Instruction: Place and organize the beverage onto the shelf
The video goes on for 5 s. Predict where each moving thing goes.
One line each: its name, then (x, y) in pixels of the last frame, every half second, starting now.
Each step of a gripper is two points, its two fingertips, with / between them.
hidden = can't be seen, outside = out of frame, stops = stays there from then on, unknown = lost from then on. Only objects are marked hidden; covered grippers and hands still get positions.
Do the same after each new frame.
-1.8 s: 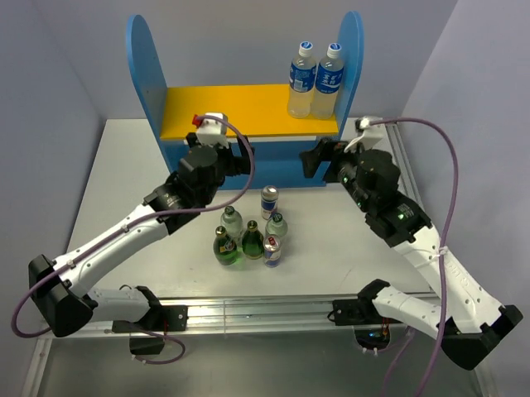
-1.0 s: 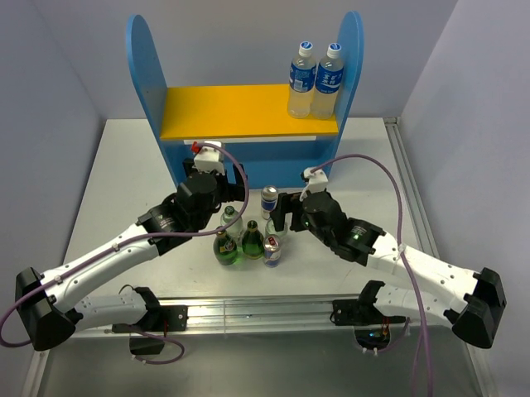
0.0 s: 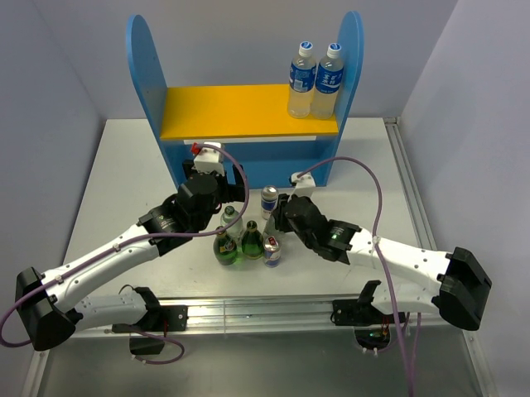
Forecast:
clear glass bottle: (275, 226) (281, 209) (250, 135) (234, 101) (225, 99) (215, 97) stops
robot's left gripper: (213, 173)/(245, 177) (210, 173)/(242, 175) (179, 161)/(214, 156) (158, 163)/(193, 155) (161, 164)/(197, 157) (162, 165)/(197, 158) (162, 165)/(197, 159) (167, 165)/(202, 160) (210, 183)/(242, 187) (240, 186)/(268, 194) (257, 185)/(284, 195)
robot's right gripper: (275, 211)/(283, 210) (283, 200)/(293, 199) (263, 105)/(275, 103) (231, 72)/(242, 70) (217, 68)/(227, 66) (196, 72)/(218, 65) (196, 99)/(225, 88) (218, 105)/(249, 93) (278, 156)/(308, 145) (292, 176)/(322, 168) (297, 175)/(327, 169)

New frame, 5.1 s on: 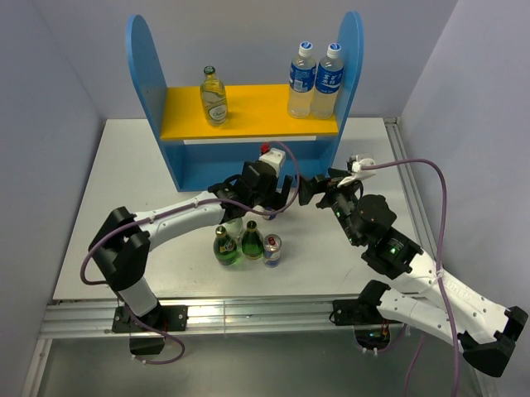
blue and silver can: (269, 203) (269, 203) (264, 195) hidden hidden hidden hidden hidden (195, 166) stops
robot's left gripper: (259, 189)/(285, 199) (264, 193)/(280, 199) (255, 185)/(271, 191) (224, 166)/(240, 168) (194, 170)/(210, 169) (183, 165)/(199, 161) (179, 162)/(202, 155) (176, 161)/(202, 155) (196, 156)/(226, 154) (247, 202)/(273, 220) (260, 259)/(281, 281)
robot's right gripper: (298, 174)/(328, 169) (300, 174)/(330, 170) (299, 176)/(330, 171) (295, 178)/(325, 173) (292, 180)/(321, 174) (288, 182)/(317, 175) (287, 183)/(316, 176) (286, 183)/(315, 176) (284, 186)/(312, 178) (296, 189)/(324, 184) (312, 190)/(340, 188)

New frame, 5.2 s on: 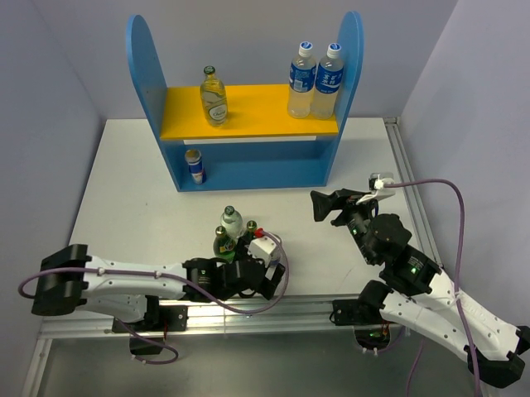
robot's left gripper: (256, 259)/(280, 278) (257, 250)/(283, 264) (261, 245)/(286, 257) (265, 242)/(280, 249) (280, 207)/(298, 215) (214, 161)/(232, 163) (210, 173)/(227, 174) (207, 175)/(222, 175) (206, 166)/(221, 164) (204, 164)/(225, 161) (202, 170)/(226, 168)
robot's right gripper: (312, 191)/(341, 189) (314, 191)/(343, 189) (314, 191)/(343, 189) (314, 191)/(342, 189) (313, 191)/(341, 189) (311, 191)/(339, 189) (308, 192)/(337, 190) (305, 193)/(333, 190) stops

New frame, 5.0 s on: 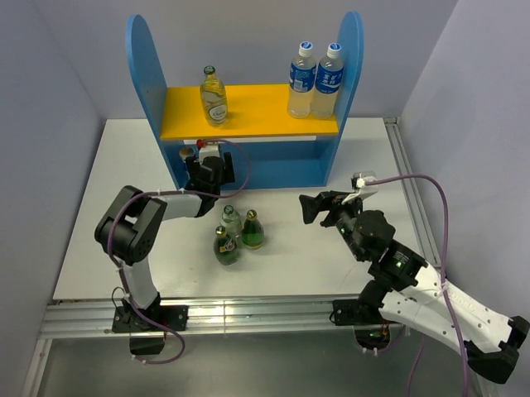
green glass bottle: (225, 246) (225, 246) (225, 246) (225, 246) hidden hidden (224, 262) (225, 265) (230, 260) (235, 246) (236, 223)
robot's left gripper: (202, 171)/(226, 168) (207, 178)/(233, 177) (206, 166)/(235, 167) (221, 206)/(250, 215) (220, 233)/(250, 238) (201, 242)/(234, 245) (204, 254)/(235, 256) (211, 264)/(240, 265) (218, 255)/(239, 255) (229, 258)/(252, 261) (224, 226)/(248, 233)
robot's right gripper: (302, 195)/(330, 191) (304, 195)/(331, 191) (304, 195)/(332, 191) (304, 196)/(331, 191) (304, 196)/(331, 192) (303, 198)/(330, 194) (303, 198)/(330, 194) (303, 198)/(330, 194) (301, 200)/(328, 195) (285, 214)/(309, 206) (257, 247)/(281, 236)

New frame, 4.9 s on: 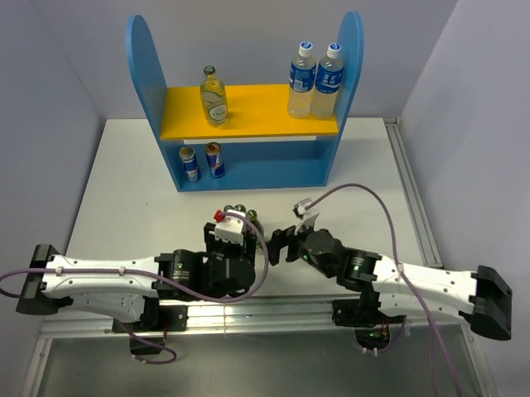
green glass bottle: (237, 228) (233, 208) (234, 206) (230, 205) (242, 206) (253, 205) (256, 200) (256, 197) hidden hidden hidden
green glass bottle: (253, 231) (253, 231) (253, 231) (253, 226) (274, 218) (294, 188) (301, 167) (304, 160) stops
robot's left gripper: (228, 235)/(253, 241) (219, 214)/(243, 221) (220, 212)/(243, 221) (217, 211)/(241, 220) (228, 212)/(250, 222) (243, 212)/(264, 222) (244, 208)/(265, 217) (246, 206)/(267, 214) (248, 206)/(268, 214) (251, 199)/(270, 206) (261, 184)/(280, 189)
robot's right gripper: (261, 242)/(285, 231) (246, 245)/(271, 235) (241, 235)/(263, 227) (239, 229)/(261, 223) (262, 224)/(284, 220) (286, 192)/(308, 194) (292, 171)/(312, 175) (293, 162)/(313, 167) (288, 159)/(313, 164) (288, 157)/(313, 162) (296, 169)/(322, 173)

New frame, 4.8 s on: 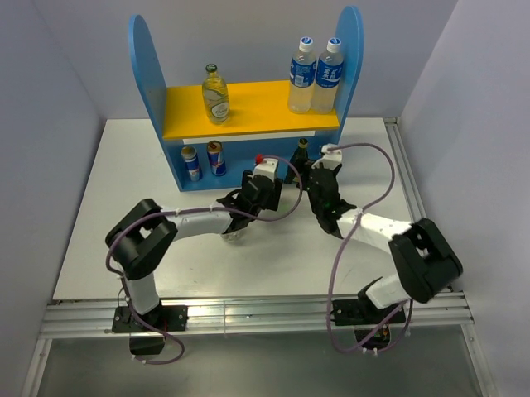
green glass bottle: (300, 161) (303, 159) (307, 156) stops
robot's left gripper: (257, 189)/(275, 194) (274, 175)/(292, 180) (281, 168)/(299, 173) (273, 161)/(296, 166) (270, 166)/(294, 172) (276, 186)/(303, 196) (227, 236)/(257, 240) (217, 240)/(246, 240) (215, 226)/(242, 226) (222, 220)/(242, 221) (214, 165)/(238, 166)
robot's right gripper: (290, 164)/(316, 169) (321, 174)/(347, 179) (333, 181)/(359, 188) (333, 182)/(359, 188) (335, 182)/(361, 189) (337, 185)/(362, 192) (337, 185)/(361, 192) (338, 186)/(363, 192) (335, 186)/(360, 192) stops

